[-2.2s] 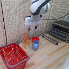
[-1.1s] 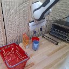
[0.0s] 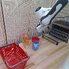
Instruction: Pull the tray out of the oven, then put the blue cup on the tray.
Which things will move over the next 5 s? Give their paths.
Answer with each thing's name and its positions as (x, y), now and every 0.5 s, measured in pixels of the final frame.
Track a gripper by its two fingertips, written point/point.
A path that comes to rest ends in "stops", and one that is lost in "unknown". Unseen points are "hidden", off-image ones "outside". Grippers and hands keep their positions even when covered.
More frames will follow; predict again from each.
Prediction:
dark ribbed oven tray: (63, 31) (63, 31) (63, 31) (63, 31) (63, 31) (63, 31) (63, 31) (63, 31) (63, 31) (63, 31) (61, 31)
gripper: (49, 29)/(44, 32) (52, 28)/(47, 32) (54, 28)/(50, 33) (56, 28)/(52, 32) (58, 28)/(54, 32) (59, 29)/(56, 33) (59, 30)/(56, 34) (60, 30)/(56, 34) (59, 31)/(58, 32) (58, 31)/(58, 31) (55, 32)/(55, 32)

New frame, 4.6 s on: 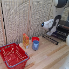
dark ribbed oven tray: (63, 31) (61, 31) (59, 32) (58, 32) stops
gripper: (57, 31)/(57, 32) (54, 32)/(54, 32) (52, 33)/(52, 33) (52, 34)/(51, 34) (51, 29)/(49, 32) (52, 27)/(48, 31) (50, 28)/(45, 31) (48, 28)/(42, 31) (45, 29)/(39, 31) (44, 31)/(38, 32) (43, 35)/(37, 35)

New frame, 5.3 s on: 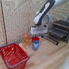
blue cup: (36, 45) (36, 45) (36, 45) (36, 45) (36, 45) (36, 45) (37, 44) (38, 36) (38, 29) (42, 24) (46, 23)
gripper: (42, 37)/(36, 38) (41, 40)/(35, 41) (42, 42)/(36, 43) (43, 44)/(38, 45) (43, 45)/(39, 45) (40, 44)/(40, 44) (41, 43)/(40, 43) (42, 36)/(41, 36) (41, 29)/(41, 29) (45, 24)/(45, 24) (50, 24)/(50, 24)

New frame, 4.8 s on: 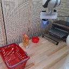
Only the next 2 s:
blue cup: (44, 23) (50, 24) (54, 26) (56, 28) (57, 30)
gripper: (48, 24)/(48, 24) (53, 24)/(53, 24) (58, 26)/(58, 26) (61, 28)/(60, 28) (63, 28)/(61, 28)

